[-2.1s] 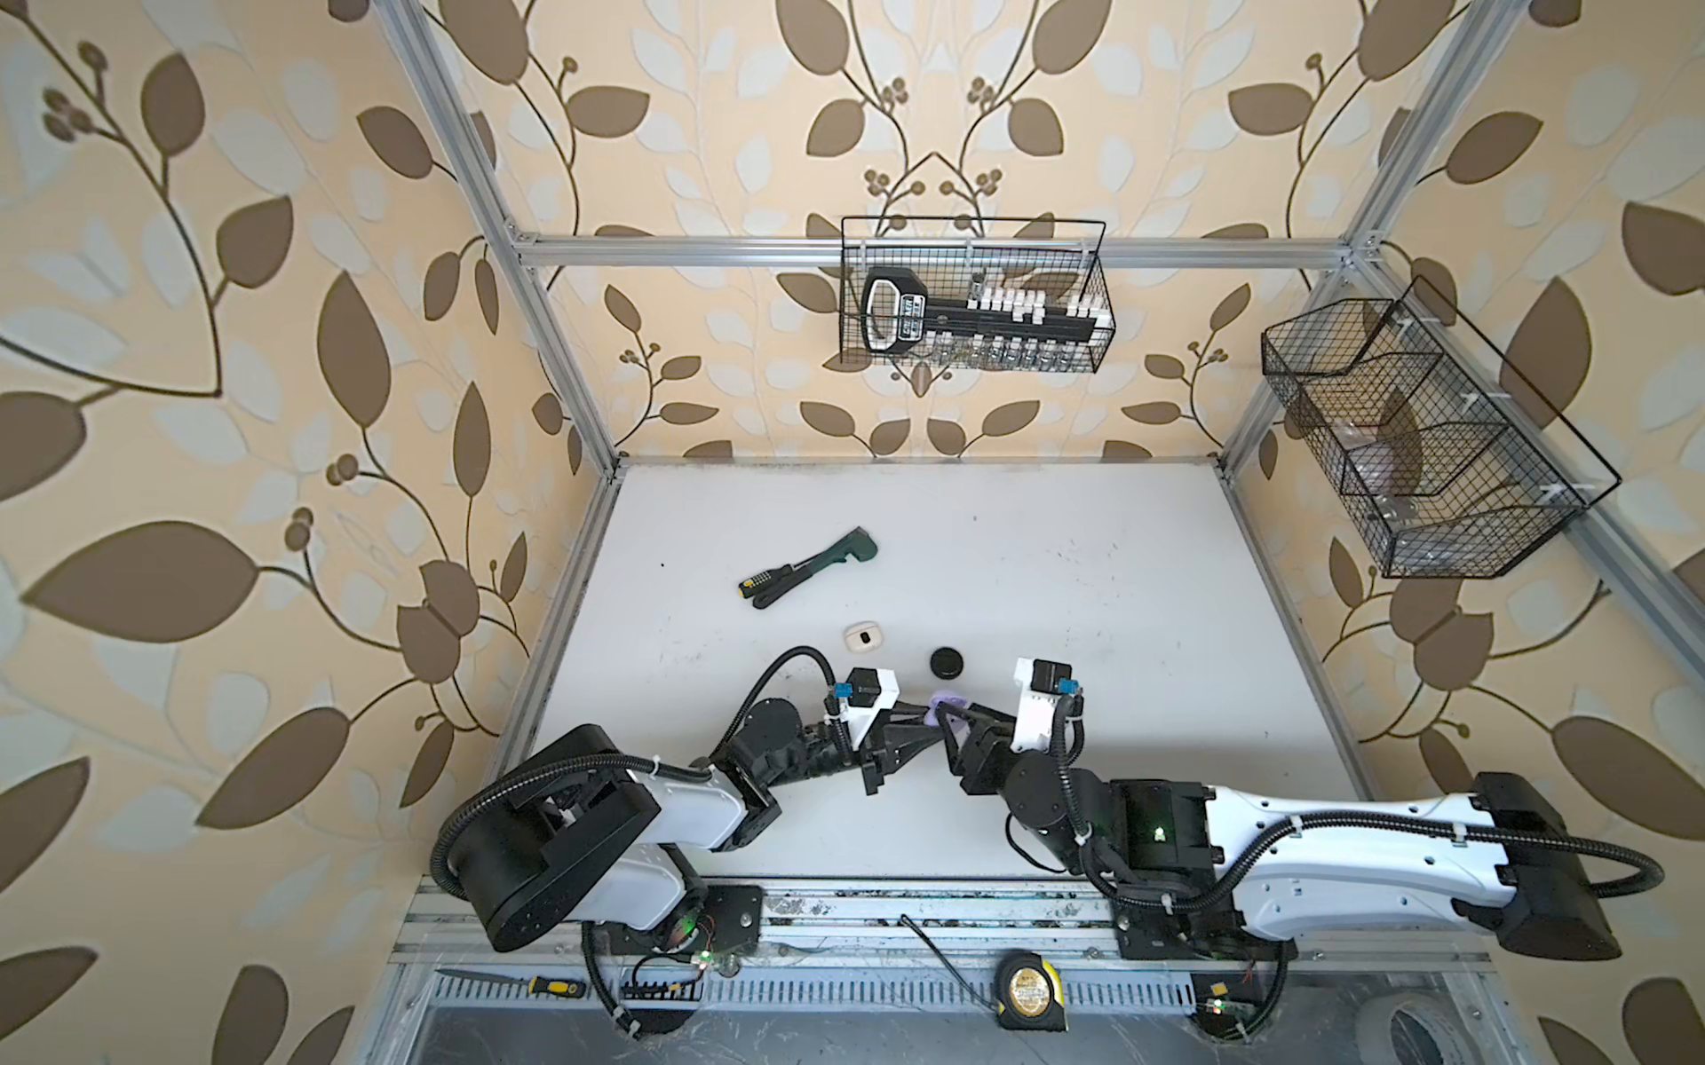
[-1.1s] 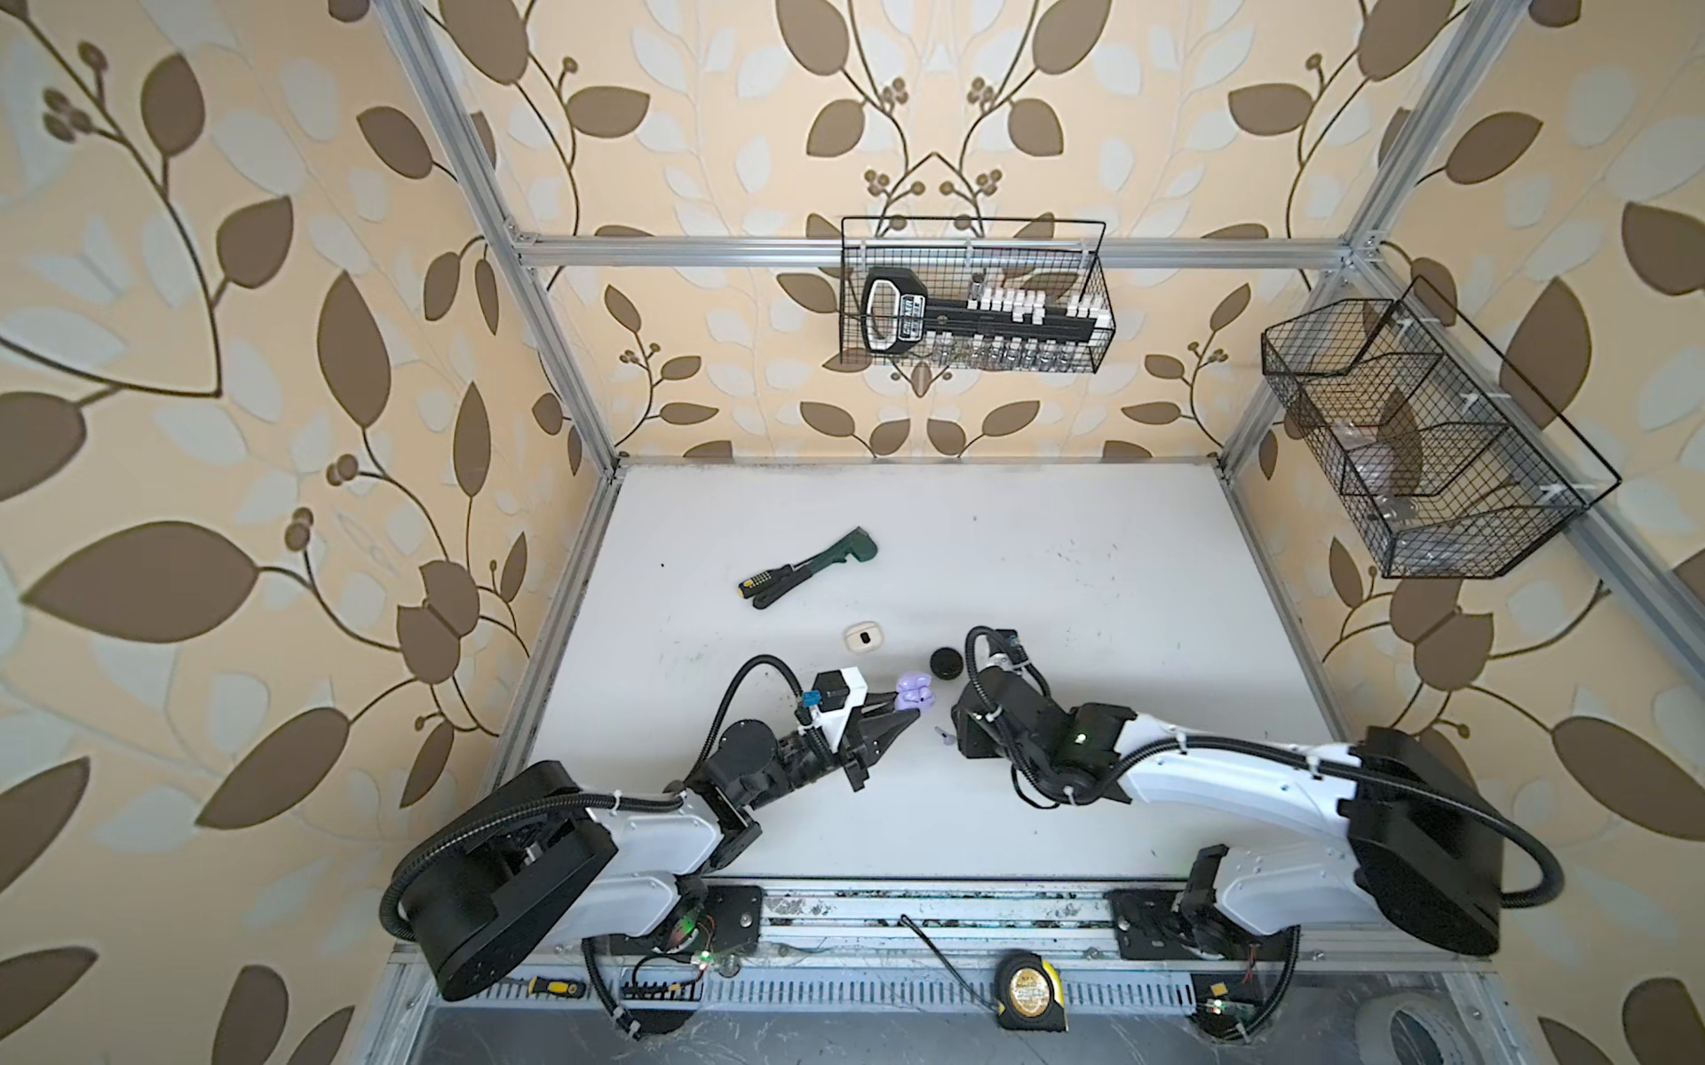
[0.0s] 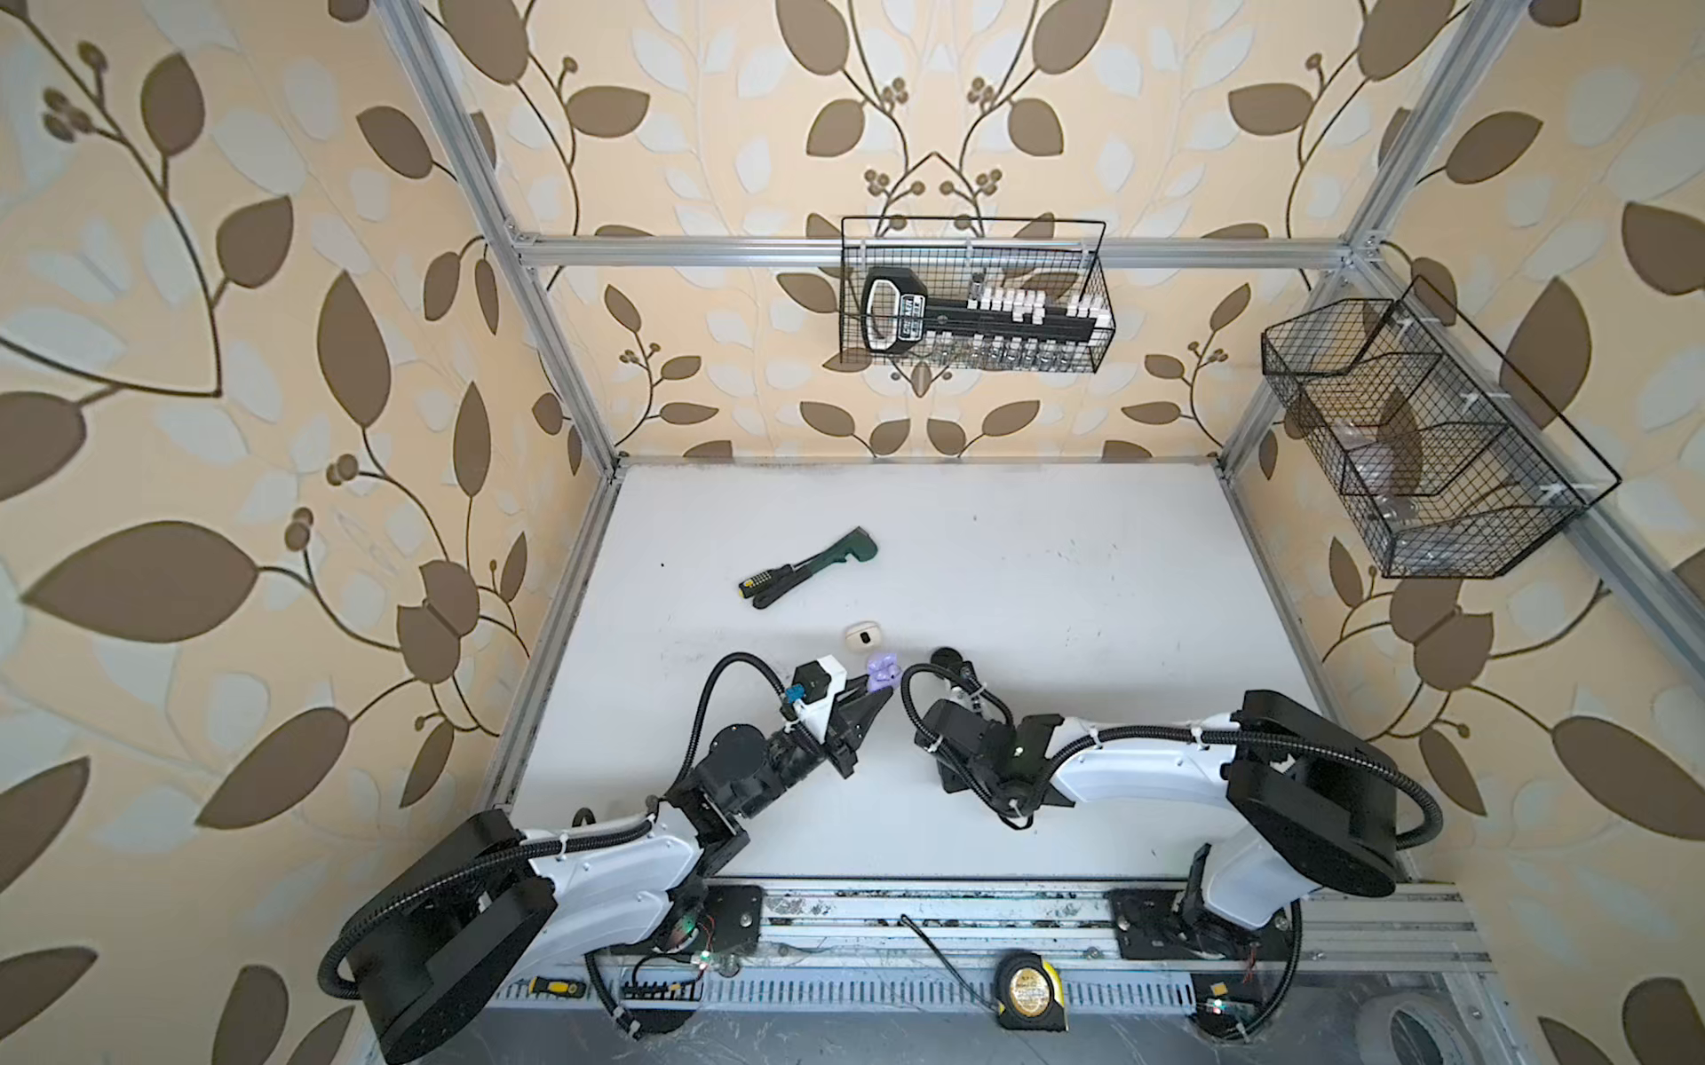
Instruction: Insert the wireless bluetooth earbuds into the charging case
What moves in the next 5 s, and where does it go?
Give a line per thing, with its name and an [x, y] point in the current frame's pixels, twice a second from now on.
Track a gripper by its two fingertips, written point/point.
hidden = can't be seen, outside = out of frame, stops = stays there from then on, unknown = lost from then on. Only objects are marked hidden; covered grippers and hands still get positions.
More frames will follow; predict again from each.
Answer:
purple charging case: [882, 671] [882, 671] [885, 671] [887, 676] [887, 676] [885, 676] [885, 676] [885, 676] [890, 682] [905, 686] [914, 689]
purple earbud: hidden hidden [951, 727] hidden hidden hidden hidden hidden hidden hidden [940, 692]
robot's left gripper: [879, 678]/[889, 688] [879, 678]/[889, 689] [880, 679]/[890, 690] [883, 681]/[893, 693] [883, 682]/[893, 693] [883, 682]/[893, 693] [883, 681]/[893, 692] [883, 682]/[893, 693] [887, 689]/[896, 699] [902, 690]/[910, 701] [910, 697]/[919, 707]
robot's right gripper: [945, 750]/[975, 743] [961, 736]/[987, 732] [965, 719]/[994, 715] [943, 725]/[977, 718] [941, 732]/[972, 724] [943, 735]/[964, 729] [941, 733]/[957, 729] [942, 731]/[951, 729] [944, 726]/[951, 724] [959, 712]/[965, 711] [949, 696]/[956, 695]

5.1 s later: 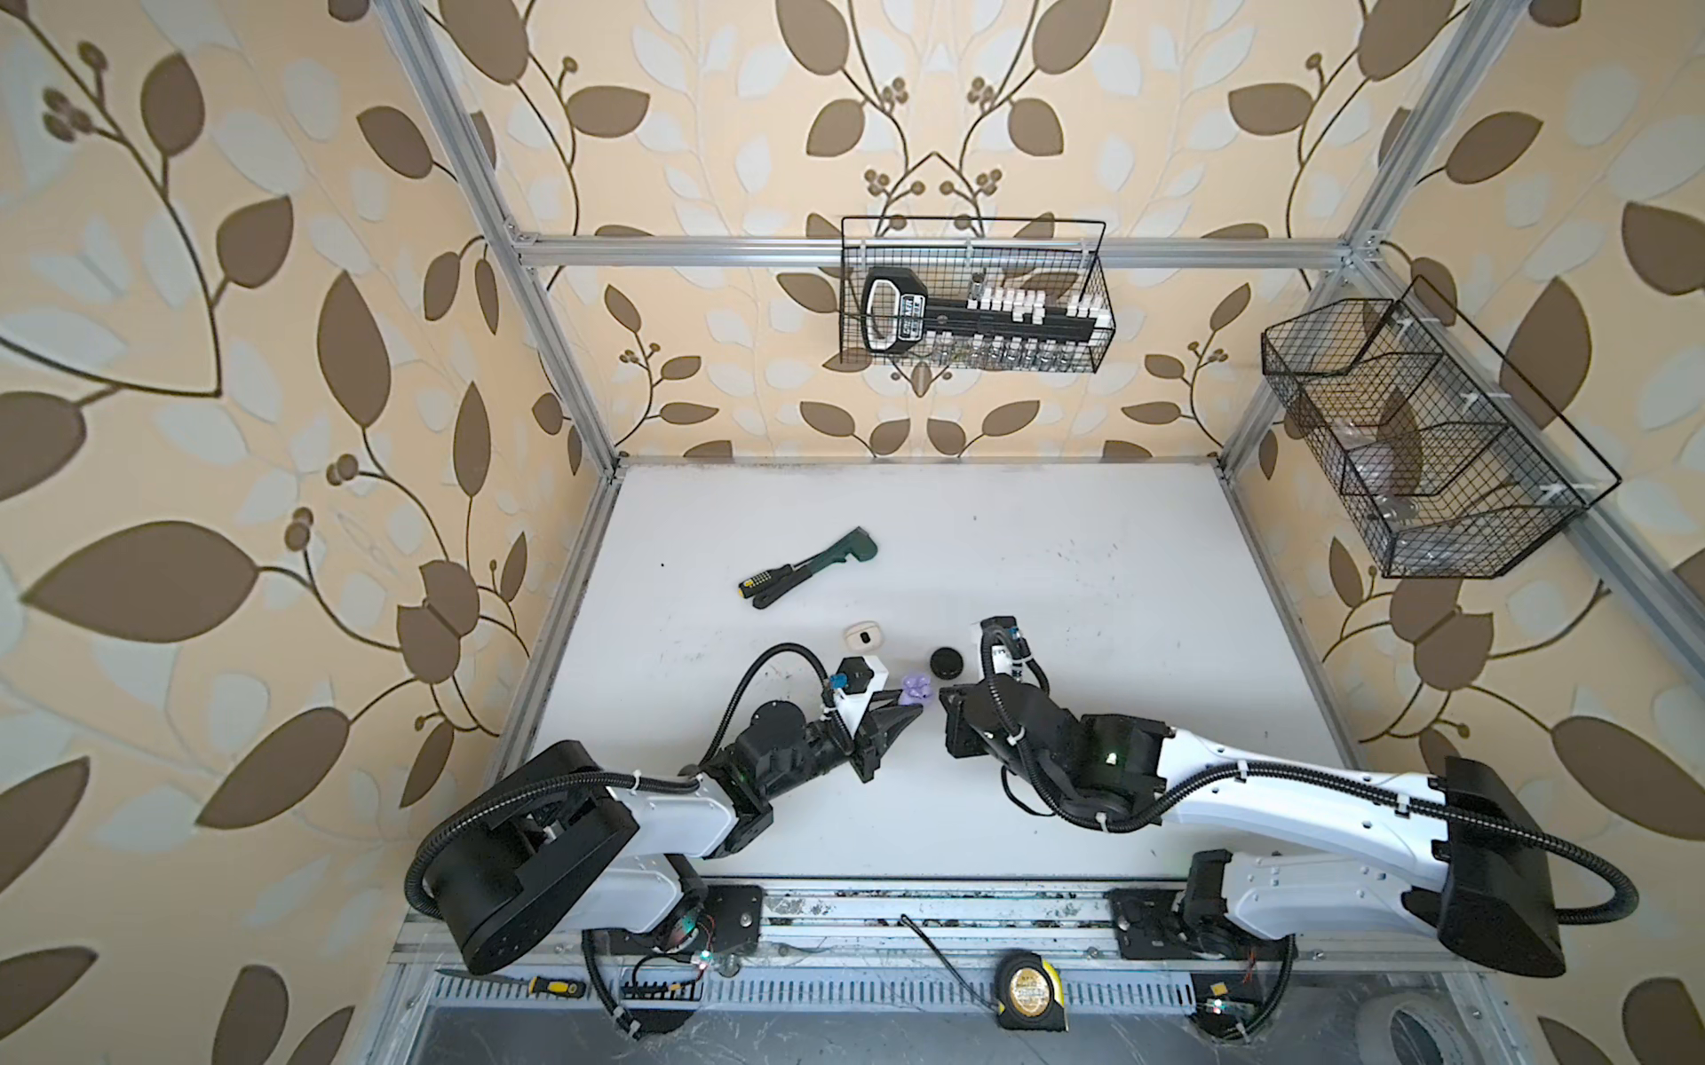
purple charging case: [916, 690] [916, 691] [916, 692] [915, 692] [914, 692] [917, 694] [925, 698] [931, 705] [928, 708] [927, 714] [926, 724]
robot's left gripper: [911, 696]/[919, 707] [914, 698]/[922, 709] [917, 694]/[925, 706] [916, 694]/[924, 705] [916, 695]/[923, 706] [917, 694]/[925, 705] [923, 698]/[929, 711] [930, 712]/[935, 726] [928, 713]/[934, 727] [928, 713]/[934, 727] [922, 729]/[926, 746]
robot's right gripper: [944, 694]/[951, 693] [931, 673]/[937, 673] [920, 674]/[926, 674] [915, 676]/[921, 676] [907, 683]/[921, 683] [898, 685]/[928, 683] [932, 674]/[960, 671] [946, 682]/[968, 678] [938, 693]/[958, 689] [936, 701]/[956, 696] [961, 694]/[984, 686]

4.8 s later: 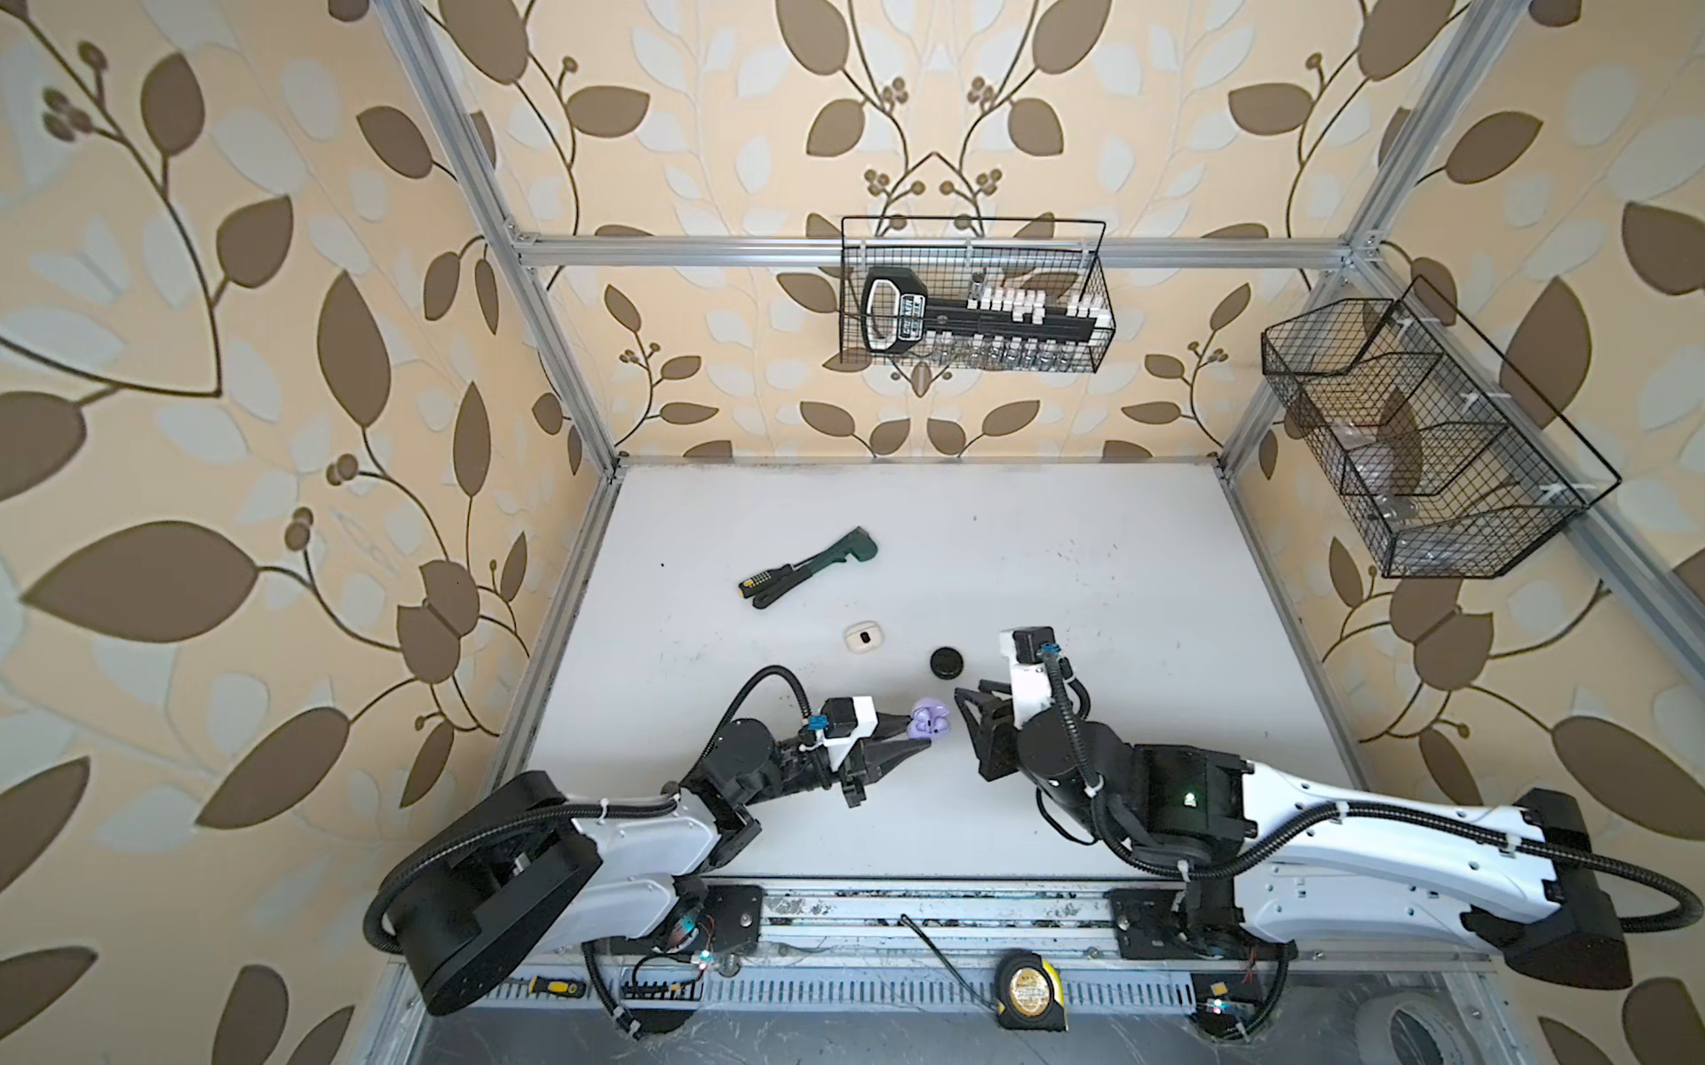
robot's right gripper: [957, 694]/[979, 688] [932, 720]/[948, 711] [919, 732]/[929, 726] [920, 738]/[927, 733] [930, 746]/[947, 736] [912, 745]/[933, 732] [910, 736]/[932, 725] [921, 737]/[936, 729] [920, 738]/[935, 730] stops

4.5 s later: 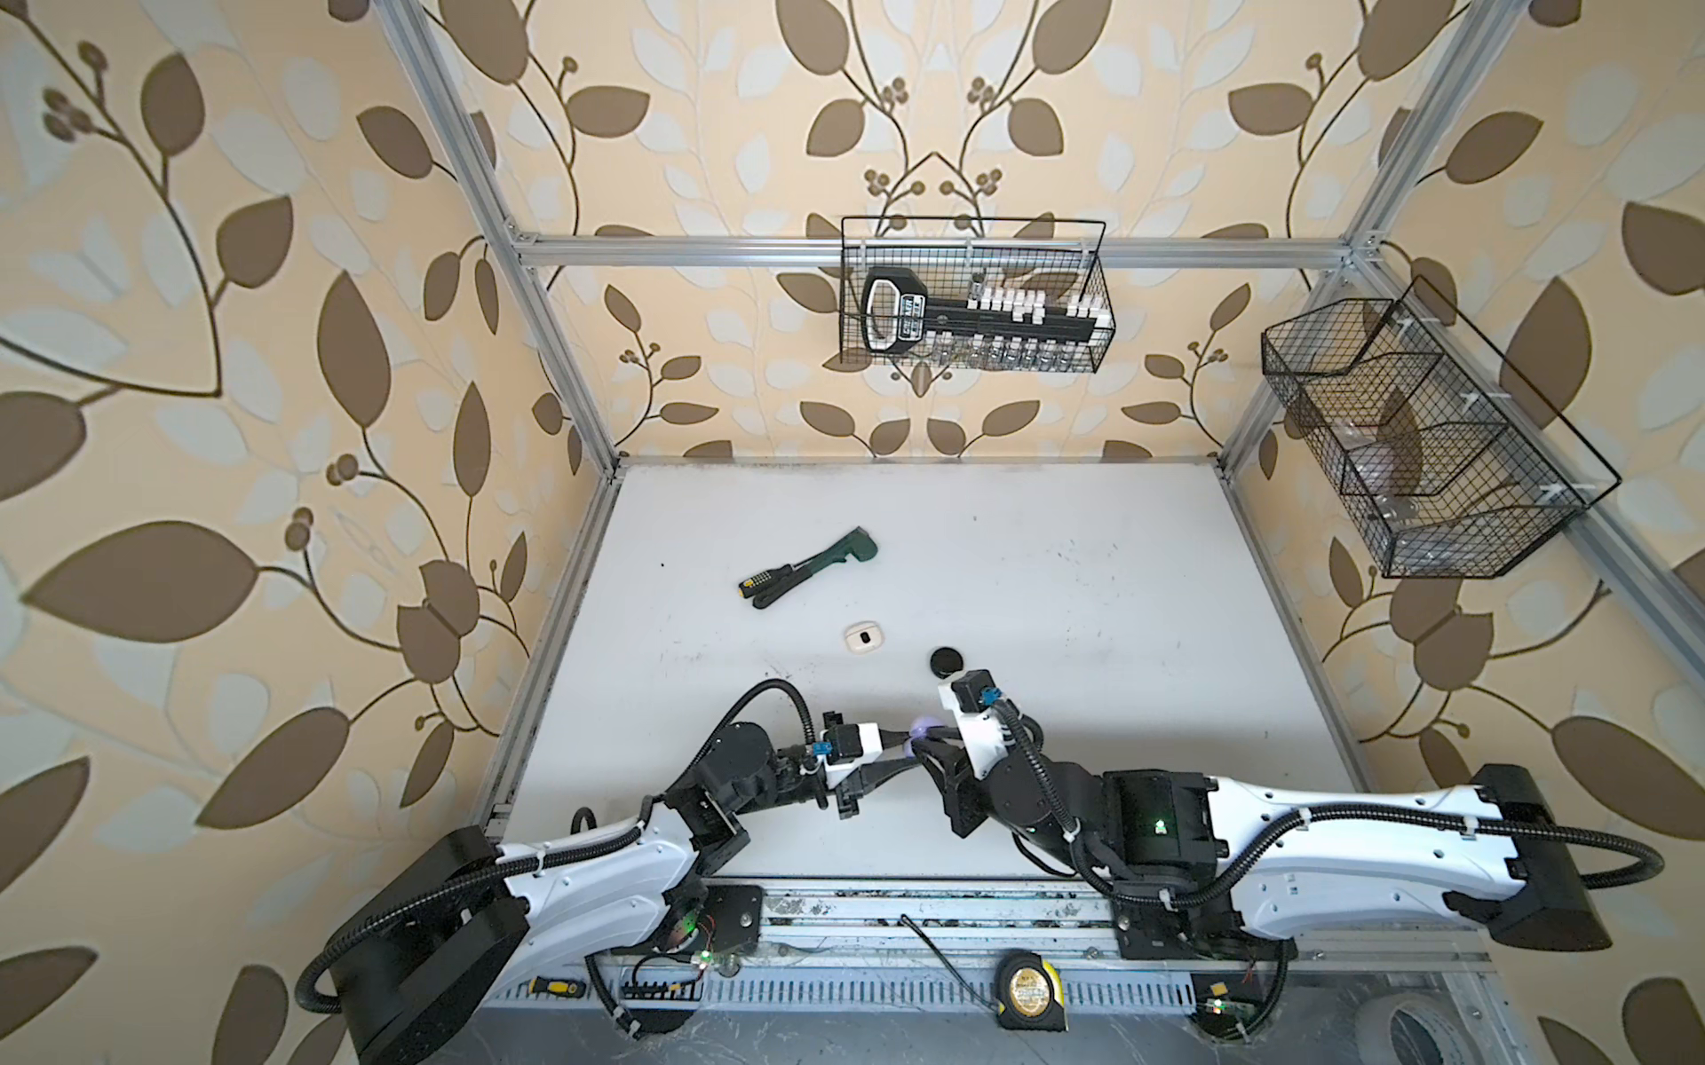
purple charging case: [924, 738] [928, 744] [932, 751] [939, 760] [940, 765] [940, 767] [940, 765] [945, 768] [941, 755] [935, 712] [928, 693]
robot's left gripper: [919, 738]/[923, 755] [920, 740]/[923, 757] [928, 751]/[930, 769] [933, 761]/[934, 779] [934, 765]/[935, 782] [933, 766]/[934, 784] [934, 764]/[935, 782] [938, 771]/[937, 790] [939, 750]/[941, 767] [920, 726]/[930, 728] [872, 682]/[933, 682]
robot's right gripper: [913, 747]/[928, 737] [919, 750]/[936, 737] [994, 678]/[1015, 673] [956, 708]/[973, 702] [937, 731]/[952, 721] [938, 742]/[947, 736] [949, 729]/[959, 725] [940, 752]/[950, 744] [959, 753]/[968, 743] [1067, 613]/[1140, 621] [1136, 636]/[1211, 649]

